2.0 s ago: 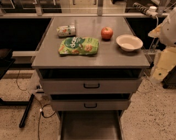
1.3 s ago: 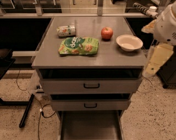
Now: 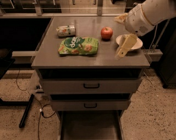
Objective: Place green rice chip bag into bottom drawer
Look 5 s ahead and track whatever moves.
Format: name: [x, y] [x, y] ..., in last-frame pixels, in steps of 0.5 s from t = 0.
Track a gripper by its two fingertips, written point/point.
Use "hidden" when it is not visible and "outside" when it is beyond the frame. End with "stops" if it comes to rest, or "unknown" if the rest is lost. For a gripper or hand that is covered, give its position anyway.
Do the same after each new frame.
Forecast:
robot gripper: [117, 58]/[114, 19] [108, 57]/[107, 22] [100, 55]/[100, 25] [94, 55]/[95, 28] [88, 56]/[91, 31] [86, 60]/[90, 36] [86, 62]/[90, 38] [84, 59]/[89, 40] [84, 56]/[88, 44] [84, 53]/[88, 46] [85, 51]/[88, 45]

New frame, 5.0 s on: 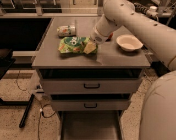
green rice chip bag: [78, 45] [81, 45] [85, 48] [94, 53] [109, 60] [113, 76] [112, 88] [111, 92] [106, 103] [104, 111] [104, 115]
robot gripper: [85, 51]/[88, 45] [88, 52]/[90, 45] [92, 54]/[95, 46] [101, 60]/[105, 49] [116, 68]/[121, 56] [120, 84]/[125, 72] [118, 95]/[122, 83] [117, 99]/[121, 87] [112, 110]/[116, 98] [110, 118]/[112, 106] [109, 122]/[112, 110]

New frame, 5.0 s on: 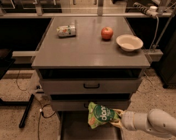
green rice chip bag: [104, 115] [104, 116] [103, 116] [104, 116] [105, 116] [106, 118] [106, 119] [102, 122] [99, 127] [98, 128] [97, 129]
robot gripper: [109, 122]/[112, 110] [110, 123]/[112, 111] [108, 123]/[111, 112] [109, 123]/[111, 111] [111, 122]/[113, 111] [112, 123]/[113, 111] [113, 123]/[113, 111] [108, 127]/[109, 116] [104, 132]/[106, 123] [103, 133]/[105, 124] [102, 134]/[104, 124]

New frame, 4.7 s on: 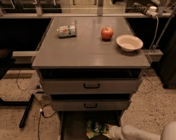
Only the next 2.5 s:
robot gripper: [102, 133]/[104, 124] [102, 134]/[103, 124] [101, 134]/[103, 124] [101, 134]/[103, 125] [103, 137]/[104, 122] [104, 139]/[106, 120]

